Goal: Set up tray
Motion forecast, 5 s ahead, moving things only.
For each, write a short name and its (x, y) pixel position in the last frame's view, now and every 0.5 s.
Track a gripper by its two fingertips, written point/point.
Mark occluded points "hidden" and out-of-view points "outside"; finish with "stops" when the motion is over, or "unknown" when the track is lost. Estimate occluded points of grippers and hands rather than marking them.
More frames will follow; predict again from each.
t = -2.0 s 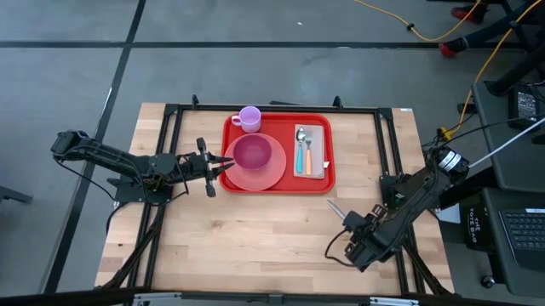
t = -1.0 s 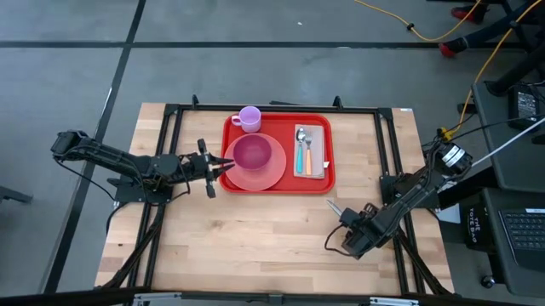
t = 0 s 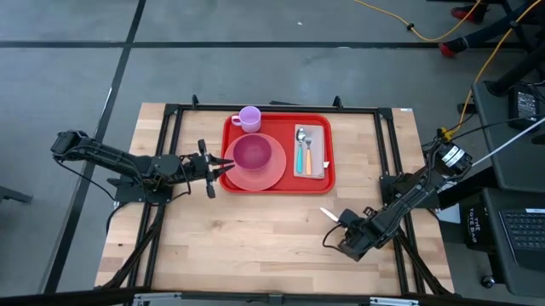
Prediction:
knife with yellow handle: (341, 224) (339, 223) (333, 223) (330, 214) (327, 205) (324, 189) (321, 168) (318, 147) stops
robot's right gripper: (348, 233)/(350, 231) (346, 234)/(348, 232) (340, 233)/(342, 231) (334, 218)/(336, 216) (329, 213)/(331, 210) (323, 190)/(325, 188) (314, 159)/(317, 158) (315, 146)/(317, 146) (318, 145)/(321, 146) (317, 149)/(319, 149) (316, 154)/(319, 154)

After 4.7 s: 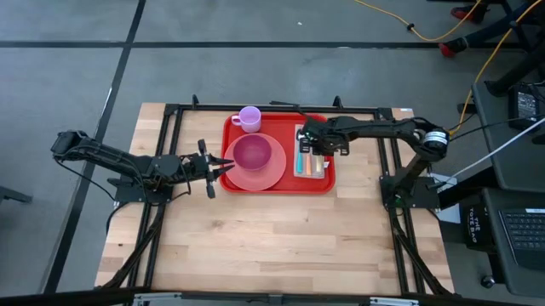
robot's left gripper: (234, 162)/(235, 165) (234, 162)/(235, 165) (234, 162)/(235, 165) (234, 162)/(235, 165) (234, 162)/(235, 165) (234, 162)/(235, 166) (234, 160)/(235, 163) (230, 167)/(230, 167) (217, 159)/(217, 159) (213, 155)/(213, 155) (213, 153)/(213, 154)
robot's right gripper: (317, 152)/(319, 153) (316, 155)/(319, 155) (315, 157)/(318, 157) (313, 158)/(318, 158) (312, 158)/(319, 159) (315, 150)/(321, 149) (319, 151)/(319, 151) (303, 173)/(303, 172) (303, 172)/(304, 171) (316, 164)/(316, 164) (327, 161)/(327, 161)

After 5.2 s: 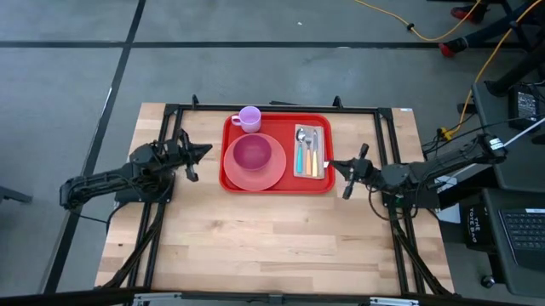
robot's right gripper: (329, 162)/(329, 161) (338, 172)/(338, 172) (338, 180)/(338, 179) (338, 180)/(338, 179) (342, 185)/(342, 183) (347, 194)/(346, 193) stops

